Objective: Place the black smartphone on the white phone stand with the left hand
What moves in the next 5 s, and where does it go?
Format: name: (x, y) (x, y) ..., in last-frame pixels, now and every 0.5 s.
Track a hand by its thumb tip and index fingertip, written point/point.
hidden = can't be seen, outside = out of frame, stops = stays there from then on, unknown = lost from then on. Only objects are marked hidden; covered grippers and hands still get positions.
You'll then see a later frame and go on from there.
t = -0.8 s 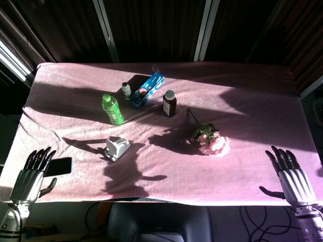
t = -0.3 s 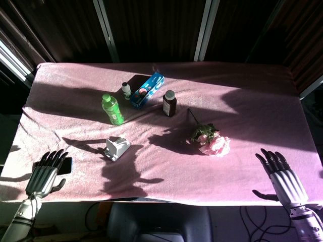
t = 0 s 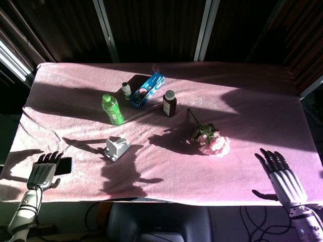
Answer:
black smartphone: (53, 167) (53, 167) (55, 166) (54, 158) (60, 146) (85, 143) (105, 145) (110, 142) (110, 141) stops
left robot hand: (59, 179)/(63, 153) (61, 176)/(63, 151) (63, 174)/(64, 153) (63, 165)/(64, 146) (64, 155)/(60, 134) (87, 153)/(83, 131) (107, 154)/(104, 134) (113, 149)/(110, 130) (113, 147)/(109, 128) stops

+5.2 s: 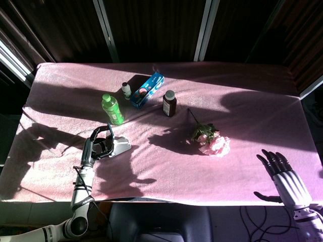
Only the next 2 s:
left robot hand: (113, 147)/(108, 127) (115, 146)/(111, 128) (116, 147)/(113, 129) (118, 150)/(109, 126) (87, 152)/(74, 126)

